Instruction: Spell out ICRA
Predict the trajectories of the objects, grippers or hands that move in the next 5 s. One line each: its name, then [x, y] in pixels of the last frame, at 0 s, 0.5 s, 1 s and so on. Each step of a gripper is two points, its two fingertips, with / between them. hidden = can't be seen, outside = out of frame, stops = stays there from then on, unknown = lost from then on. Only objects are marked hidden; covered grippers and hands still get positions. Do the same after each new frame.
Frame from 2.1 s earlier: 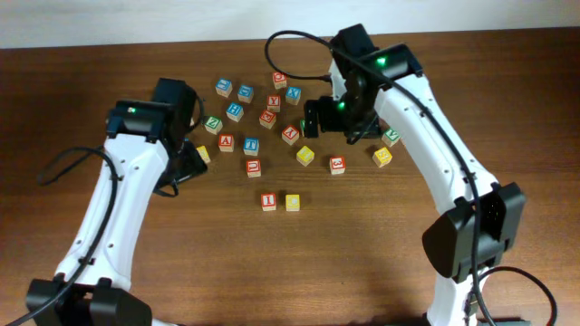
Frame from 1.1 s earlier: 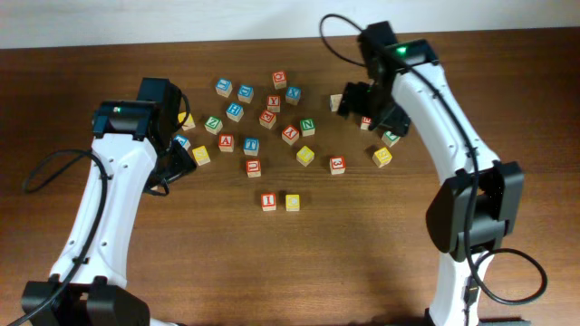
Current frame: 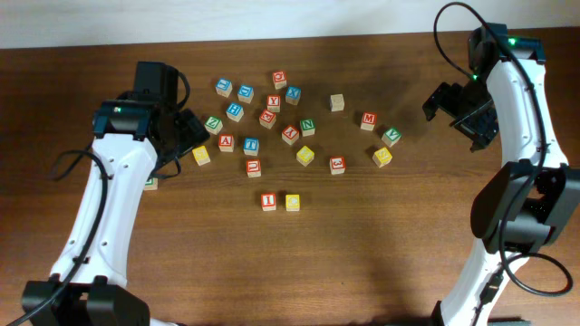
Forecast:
robot's left gripper: [155, 164]/[195, 136] [118, 165]/[162, 142] [104, 186]/[148, 168] [136, 187]/[173, 175] [142, 179]/[161, 173] [147, 178]/[155, 175] [143, 180]/[161, 175] [149, 180]/[160, 178] [151, 179]/[163, 178] [153, 179]/[162, 178] [156, 163]/[164, 162]

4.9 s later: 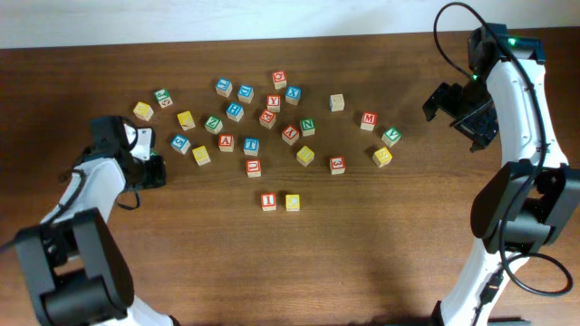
green R block: hidden [246, 157] [290, 172] [326, 185] hidden hidden hidden hidden hidden hidden hidden
robot's left gripper: [153, 175]/[163, 174] [241, 153]/[248, 152] [292, 176]/[302, 175] [322, 186]/[331, 186] [319, 197]/[328, 197] [312, 194]/[322, 195] [308, 199]/[321, 201] [308, 201]/[319, 201] [306, 203]/[320, 203] [306, 203]/[320, 203] [309, 193]/[328, 193]

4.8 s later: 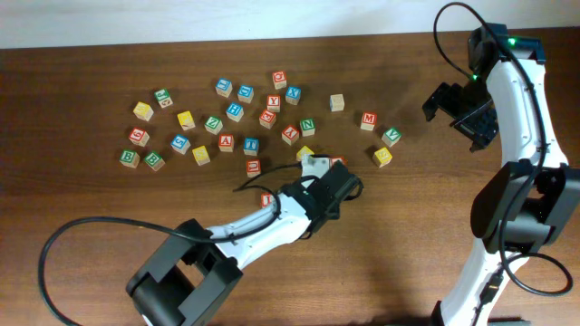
robot's left gripper: [307, 198]/[325, 198] [294, 163]/[320, 162] [163, 193]/[208, 174] [135, 217]/[172, 184] [115, 241]/[143, 199] [109, 251]/[139, 208] stops
robot's right gripper: [430, 120]/[466, 146] [430, 120]/[466, 146] [430, 120]/[466, 146] [376, 105]/[407, 130] [248, 124]/[287, 125] [201, 123]/[229, 121] [203, 141]/[231, 140] [214, 140]/[242, 139] [211, 132]/[236, 132] [219, 140]/[234, 139] [225, 142]/[237, 142]

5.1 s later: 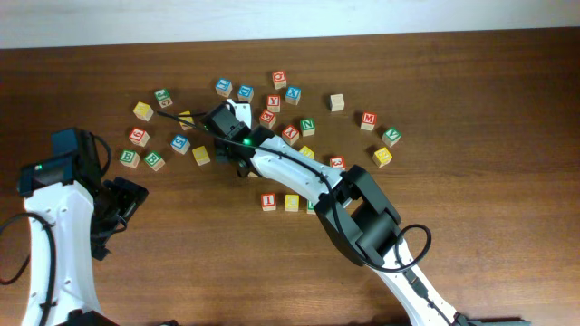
red A block: hidden hidden hidden hidden hidden hidden hidden [366, 164] [346, 201] hidden hidden
robot's right gripper: [228, 142]/[238, 142] [226, 138]/[239, 138] [224, 139]/[239, 138] [226, 143]/[240, 142] [225, 142]/[241, 141] [229, 141]/[237, 141] [254, 99]/[264, 99] [358, 158]/[369, 158] [336, 200]/[345, 200] [328, 205]/[342, 206] [325, 208]/[342, 209]

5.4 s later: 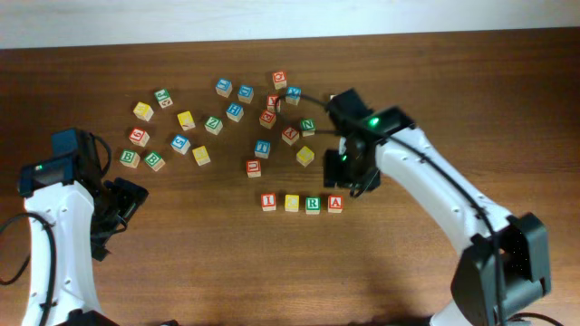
robot's left gripper: [109, 251]/[139, 209] [109, 251]/[139, 209] [109, 251]/[139, 209] [137, 239]/[167, 199] [230, 180]/[230, 180] [256, 199]/[256, 199] [264, 200]/[264, 200] [263, 211]/[263, 211] [268, 211]/[268, 211] [260, 212]/[260, 212] [267, 212]/[267, 212]
robot's right gripper: [328, 183]/[349, 185] [429, 153]/[474, 178] [436, 162]/[474, 179] [431, 158]/[450, 165] [403, 204]/[403, 204] [375, 207]/[375, 207] [366, 206]/[366, 206] [354, 209]/[355, 209] stops

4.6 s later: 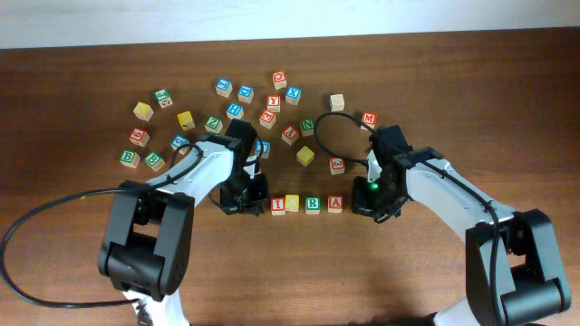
red A block: [335, 204] [335, 204] [329, 204] [321, 205] stops
robot's left gripper: [260, 212]/[260, 212] [267, 212]/[267, 212] [268, 211]/[268, 211] [272, 211]/[272, 211] [265, 210]/[265, 210] [224, 178]/[232, 176] [206, 182]/[249, 172] [206, 182]/[249, 172] [199, 180]/[243, 170] [232, 143]/[249, 139] [299, 181]/[299, 181]
robot's right gripper: [355, 211]/[356, 212] [353, 206]/[353, 206] [345, 207]/[346, 207] [330, 205]/[330, 205] [338, 214]/[338, 214] [374, 172]/[397, 177] [410, 167]/[455, 188] stops

